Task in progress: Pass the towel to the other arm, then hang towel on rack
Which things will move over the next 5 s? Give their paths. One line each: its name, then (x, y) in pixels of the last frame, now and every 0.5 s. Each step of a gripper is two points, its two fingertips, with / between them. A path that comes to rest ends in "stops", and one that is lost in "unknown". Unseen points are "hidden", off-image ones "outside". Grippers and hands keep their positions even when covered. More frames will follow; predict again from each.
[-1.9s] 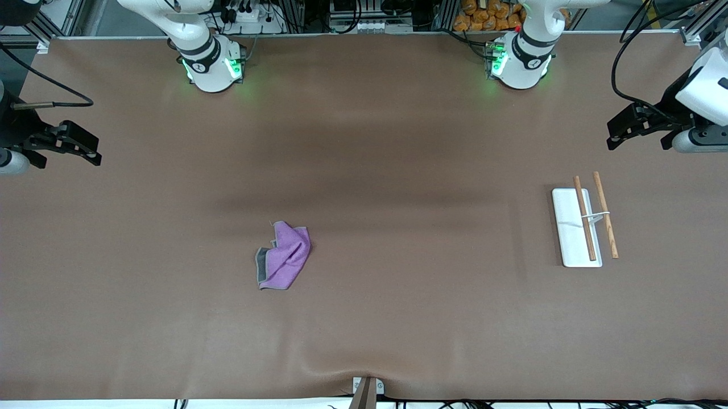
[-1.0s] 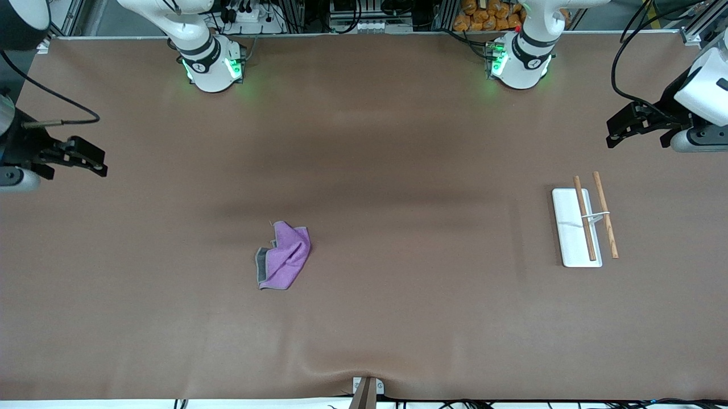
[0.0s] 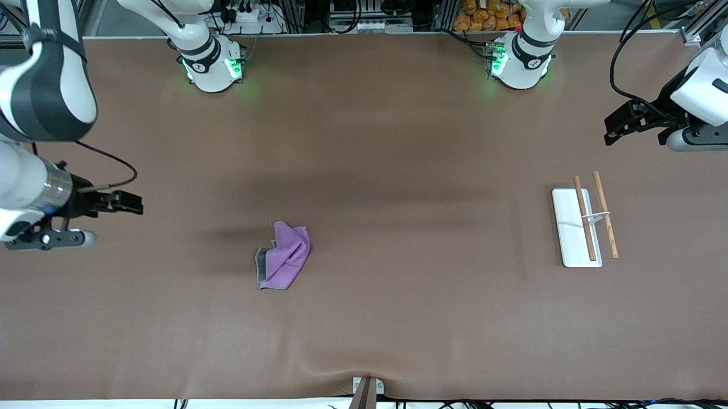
purple towel: (284, 257) (284, 257) (284, 257) (284, 257) (284, 257) (284, 257) (284, 257) (284, 258) (284, 259) (296, 257) (337, 248)
robot's right gripper: (98, 212)/(139, 210) (134, 215)/(168, 223) (184, 241)/(210, 254) (219, 249)/(241, 266) (250, 258)/(265, 270) (262, 258)/(276, 270) (267, 258)/(279, 267) (274, 261)/(277, 262) (275, 263)/(275, 263) (279, 259)/(280, 260) (324, 241)/(324, 241)

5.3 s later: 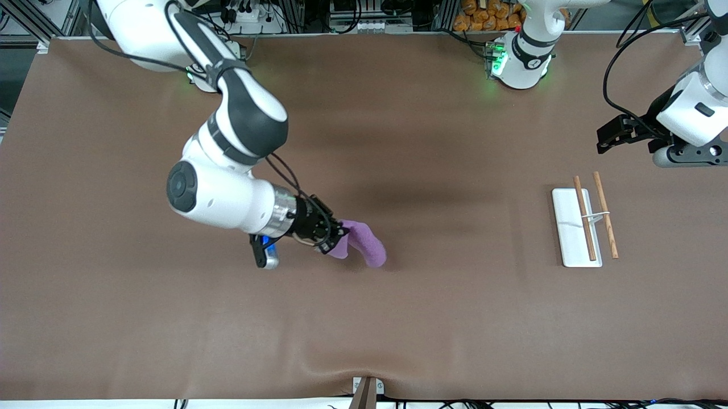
purple towel: (358, 243) (380, 243) (402, 243) (423, 243) (428, 236) (430, 233) (435, 229) (435, 231) (435, 231) (435, 232) (444, 231)
robot's left gripper: (601, 150)/(648, 149) (592, 148)/(637, 148) (574, 152)/(617, 152) (543, 168)/(583, 164) (507, 197)/(543, 187) (477, 224)/(499, 207) (457, 219)/(465, 202) (449, 217)/(454, 198) (446, 220)/(450, 204) (442, 216)/(444, 207) (444, 212)/(444, 212)
robot's right gripper: (346, 231)/(346, 231) (384, 220)/(384, 221) (423, 210)/(422, 210) (428, 223)/(428, 224) (432, 219)/(432, 220) (437, 214)/(437, 215) stops

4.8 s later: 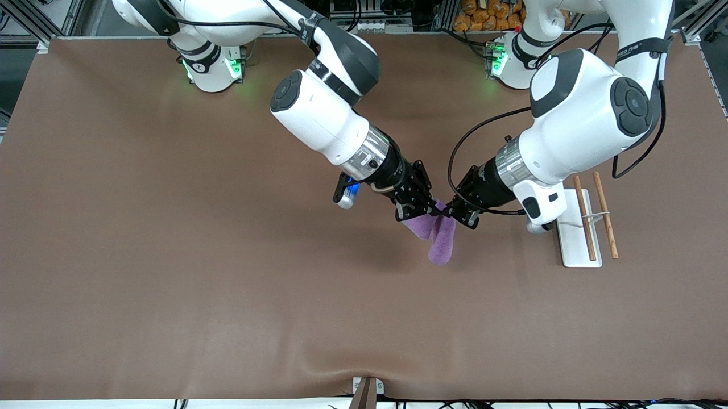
purple towel: (436, 232) (457, 230) (478, 228) (510, 225) (540, 209) (584, 204) (596, 215) stops
robot's left gripper: (444, 212)/(444, 212) (448, 215)/(448, 214) (481, 213)/(481, 213) (528, 213)/(528, 213) (554, 201)/(555, 200) (609, 190)/(609, 190) (637, 200)/(638, 200) (646, 211)/(646, 211) (642, 214)/(651, 215) (647, 215)/(671, 222) (658, 219)/(685, 231)
robot's right gripper: (438, 213)/(438, 213) (437, 210)/(436, 220) (425, 201)/(420, 237) (401, 189)/(403, 226) (395, 181)/(403, 217) (361, 167)/(379, 199) (287, 156)/(318, 181) (201, 165)/(241, 179) (133, 177)/(179, 179) (82, 183)/(128, 180) (65, 180)/(110, 176)

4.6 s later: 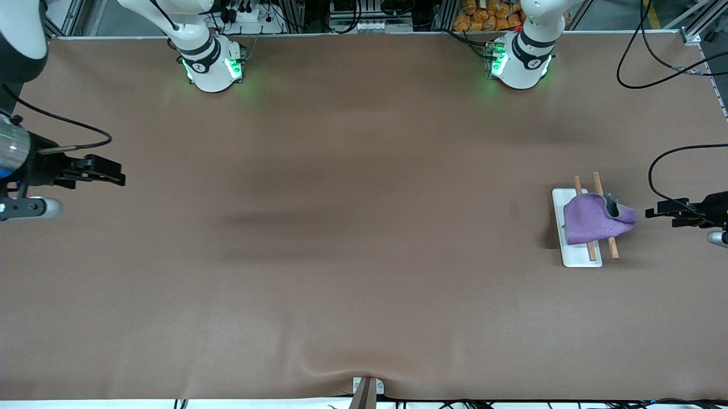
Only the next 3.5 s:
robot's left gripper: (649, 216)/(674, 224) (658, 218)/(685, 230) (633, 211)/(661, 216) (601, 204)/(638, 202) (594, 202)/(636, 198) (601, 194)/(647, 190) (609, 171)/(660, 166) (606, 152)/(656, 147)
robot's right gripper: (77, 183)/(122, 180) (68, 178)/(113, 173) (60, 173)/(105, 168) (68, 166)/(112, 161) (89, 165)/(135, 159) (92, 168)/(141, 162) (80, 172)/(131, 166) (66, 164)/(115, 161)

